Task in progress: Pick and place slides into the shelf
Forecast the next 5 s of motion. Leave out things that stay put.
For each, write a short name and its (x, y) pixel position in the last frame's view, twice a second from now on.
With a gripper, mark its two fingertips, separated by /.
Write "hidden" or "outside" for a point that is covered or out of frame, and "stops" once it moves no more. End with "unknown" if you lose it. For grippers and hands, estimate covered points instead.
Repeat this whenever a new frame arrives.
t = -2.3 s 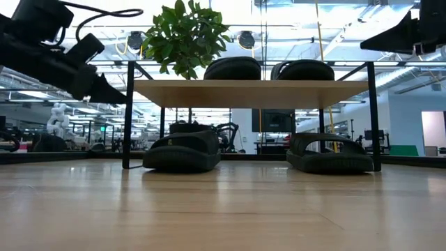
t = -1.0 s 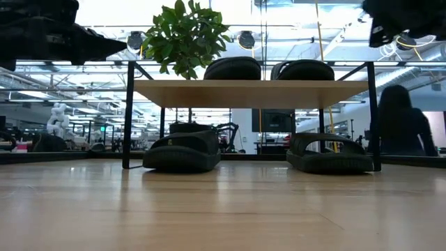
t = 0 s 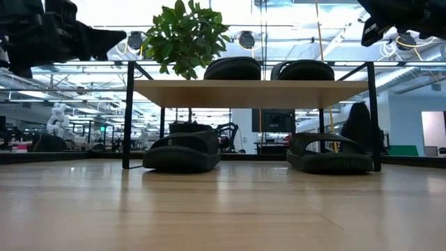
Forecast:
robot's left gripper: (125, 32)/(125, 32) (119, 31)/(119, 31) (112, 35)/(112, 35) (109, 48)/(109, 48) (108, 52)/(108, 52) (108, 61)/(108, 61) (110, 70)/(110, 70) stops
robot's right gripper: outside (359, 10)/(359, 10) (360, 7)/(360, 7) outside (383, 7)/(383, 7) (380, 19)/(380, 19) stops

